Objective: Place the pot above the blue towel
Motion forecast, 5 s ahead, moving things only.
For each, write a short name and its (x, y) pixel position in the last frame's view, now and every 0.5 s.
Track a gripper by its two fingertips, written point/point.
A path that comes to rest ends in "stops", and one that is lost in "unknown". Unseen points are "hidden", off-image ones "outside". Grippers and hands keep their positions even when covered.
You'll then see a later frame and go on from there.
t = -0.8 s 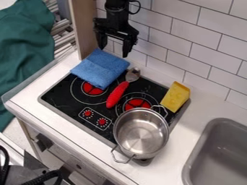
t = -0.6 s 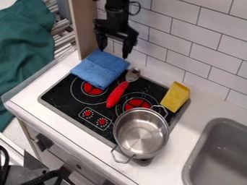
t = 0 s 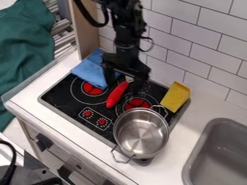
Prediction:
steel pot: (141, 134) (141, 134) (141, 134) (141, 134) (137, 130) (132, 122) (124, 96) (117, 70) (110, 56) (101, 57) (100, 61)
black gripper: (109, 85)/(135, 93) (131, 113)/(163, 125) (141, 133)/(173, 144) (144, 141)/(170, 150) (148, 140)/(163, 146) (150, 133)/(157, 137) (142, 105)/(149, 109) (134, 78)/(140, 81) (126, 63)/(131, 66) (117, 64)/(122, 67) (113, 66)/(121, 70)

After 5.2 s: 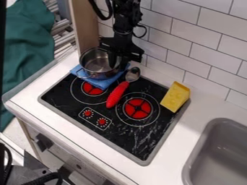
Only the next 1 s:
black gripper: (112, 68)/(122, 71) (108, 69)/(133, 72) (107, 79)/(138, 81)

